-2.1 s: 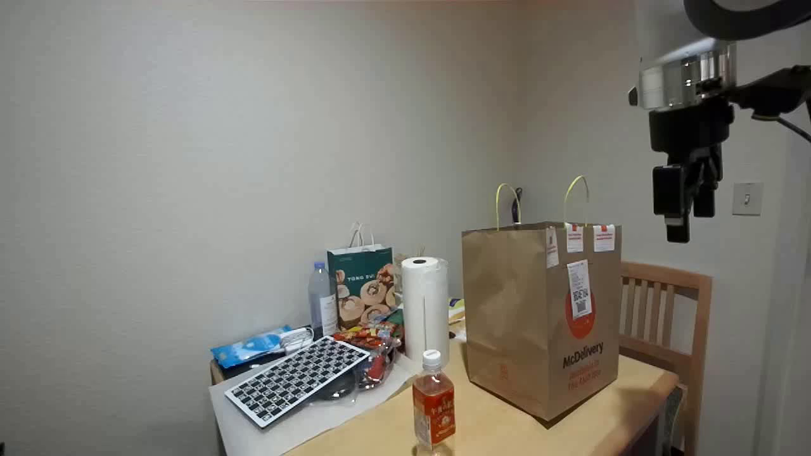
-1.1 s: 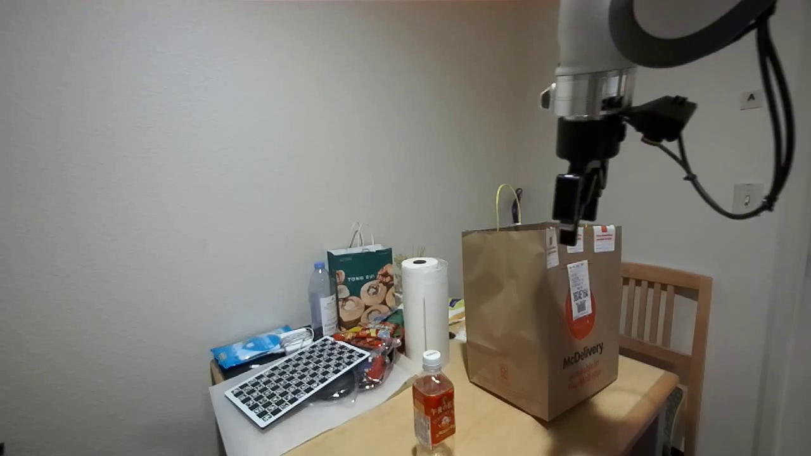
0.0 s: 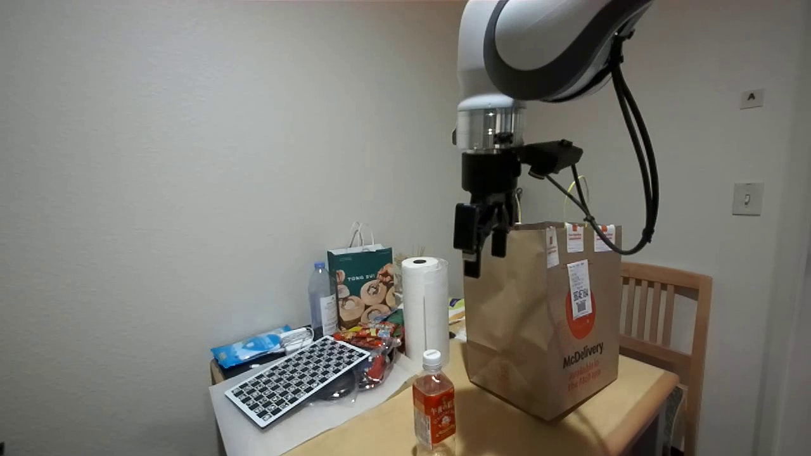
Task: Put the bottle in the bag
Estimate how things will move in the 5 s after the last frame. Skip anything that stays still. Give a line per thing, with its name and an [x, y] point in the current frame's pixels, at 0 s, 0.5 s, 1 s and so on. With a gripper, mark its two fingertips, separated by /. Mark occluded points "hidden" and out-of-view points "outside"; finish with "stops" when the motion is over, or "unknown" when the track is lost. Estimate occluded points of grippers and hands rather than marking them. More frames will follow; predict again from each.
clear bottle with red label: [435, 412] [435, 412] [435, 412] [435, 412] [435, 412] [435, 412] [435, 412] [434, 411] [431, 409] [430, 390] [433, 350]
gripper: [499, 257]/[474, 276] [506, 298]/[477, 320] [502, 307]/[468, 327] [468, 340]/[426, 360] [461, 345]/[417, 365] [465, 355]/[424, 375] [456, 357]/[415, 377] [446, 372]/[425, 384] [439, 372]/[424, 381] [438, 361]/[422, 369] [446, 300]/[429, 305]

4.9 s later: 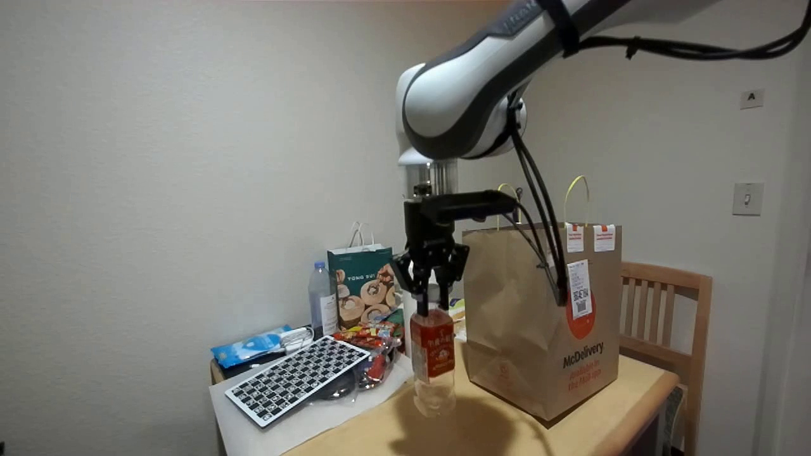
clear bottle with red label: [432, 352] [437, 345] [456, 286] [476, 222] [479, 196] [508, 156] [544, 157] [545, 167] [521, 201] [521, 219] hidden
gripper: [442, 311]/[425, 316] [447, 300]/[430, 306] [441, 233]/[424, 237] [491, 162]/[474, 168] [490, 156]/[473, 161] [516, 107]/[499, 114] [554, 121]/[537, 128] [555, 130]/[538, 137] [532, 165]/[516, 170] [530, 186]/[515, 191] [532, 203]/[515, 210]

